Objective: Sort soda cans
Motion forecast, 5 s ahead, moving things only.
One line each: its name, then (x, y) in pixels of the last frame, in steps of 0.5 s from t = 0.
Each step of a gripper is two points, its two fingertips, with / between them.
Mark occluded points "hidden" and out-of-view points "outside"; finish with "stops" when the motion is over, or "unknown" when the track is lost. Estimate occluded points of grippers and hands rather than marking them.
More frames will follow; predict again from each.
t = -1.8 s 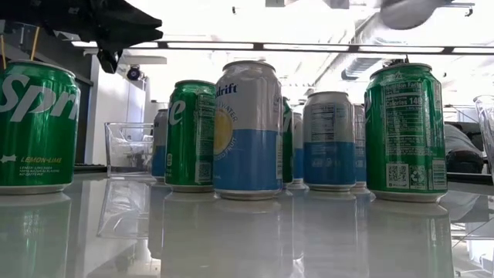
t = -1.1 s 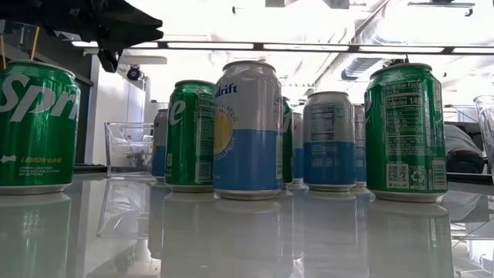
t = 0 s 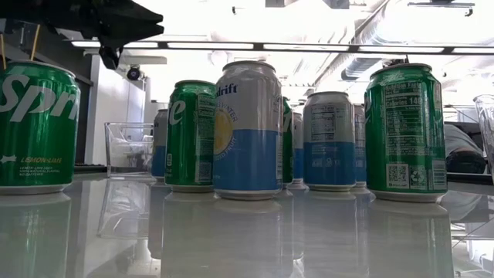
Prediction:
robot's left gripper: (164, 28)/(163, 21) (164, 27)/(163, 20) (164, 26)/(163, 19) (164, 26)/(163, 19) (164, 25)/(163, 17) (178, 36)/(175, 23) (198, 69)/(206, 54) (202, 101)/(213, 93) (201, 98)/(211, 90) (201, 94)/(210, 88) (196, 109)/(206, 104)
robot's right gripper: outside outside outside outside outside outside outside/(298, 9) outside/(299, 20) outside/(304, 25) stops

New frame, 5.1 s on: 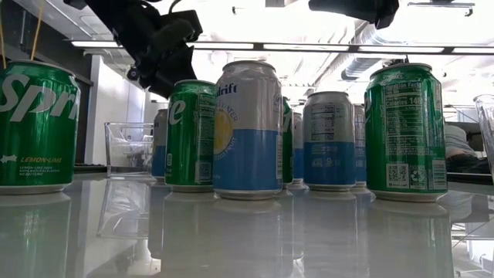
blue and silver Red Bull can: hidden hidden (212, 56) (316, 9) (410, 46) (409, 91) (411, 101) (413, 102) (413, 102) (413, 102) hidden
robot's left gripper: (196, 112)/(206, 107) (199, 112)/(204, 110) (216, 35)/(218, 27) outside outside (375, 56)/(406, 20) (378, 36)/outside outside outside stops
robot's right gripper: outside/(305, 30) outside/(319, 20) outside outside outside outside/(399, 5) outside/(369, 27) outside/(341, 36) (394, 26)/(341, 76) (388, 48)/(340, 88) outside/(338, 5)

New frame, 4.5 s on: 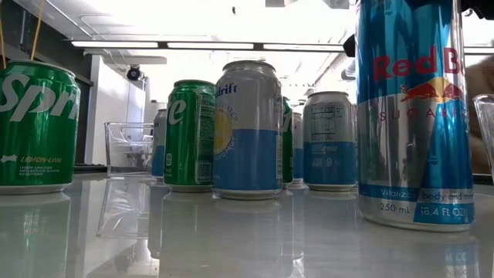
robot's left gripper: outside outside outside outside outside (230, 0)/outside outside outside (219, 21)/(228, 17) (209, 31)/(211, 17) (211, 76)/(206, 69)
robot's right gripper: (388, 48)/(340, 88) outside/(338, 5) outside outside outside outside outside outside outside outside outside/(328, 1)

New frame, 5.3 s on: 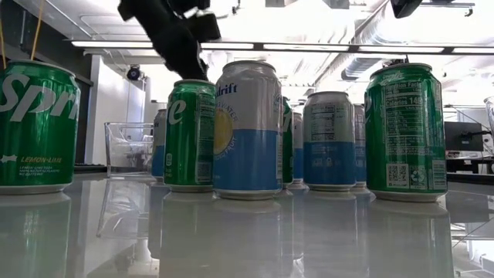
blue and silver Red Bull can: hidden hidden hidden hidden hidden hidden (229, 60) (292, 0) (302, 14) (282, 86) (278, 101)
robot's left gripper: (215, 103)/(211, 98) (217, 111)/(215, 108) (215, 98)/(214, 95) (212, 120)/(211, 119) (215, 121)/(215, 119) (213, 120)/(213, 119) (223, 26)/(223, 16) outside outside (289, 53)/(287, 13) (290, 52)/outside
robot's right gripper: outside outside/(328, 0) outside outside outside outside outside outside outside outside/(392, 13) (393, 11)/(371, 63)

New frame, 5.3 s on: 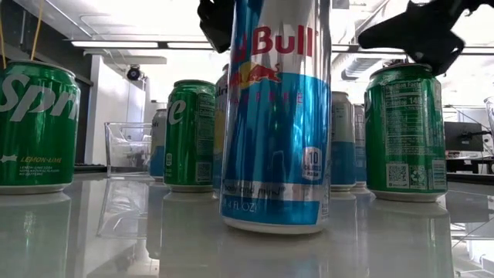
blue and silver Red Bull can: (279, 102) (276, 105) (272, 105) (272, 105) (272, 105) (272, 105) (266, 99) (262, 96) hidden hidden hidden
green Sprite can: (405, 133) (370, 132) stops
robot's left gripper: (299, 45)/outside (296, 48)/outside outside outside (183, 20)/outside (188, 15)/outside stops
robot's right gripper: (369, 15)/(350, 75) outside/(329, 35) outside outside outside/(251, 8) (234, 11)/(251, 69) (237, 67)/(251, 102) outside/(280, 9) outside outside outside

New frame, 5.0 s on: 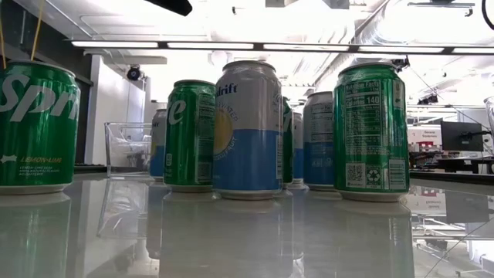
robot's left gripper: (192, 13)/outside (197, 20)/outside (197, 20)/outside (197, 20)/outside (199, 20)/outside (182, 50)/(171, 51) (158, 76)/(152, 79) (146, 68)/(147, 58) (146, 76)/(149, 67) stops
robot's right gripper: outside outside outside outside outside outside/(350, 3) (243, 44)/(250, 61) (216, 98)/(228, 104) (217, 114)/(229, 118) (213, 102)/(226, 108) (212, 122)/(225, 125)

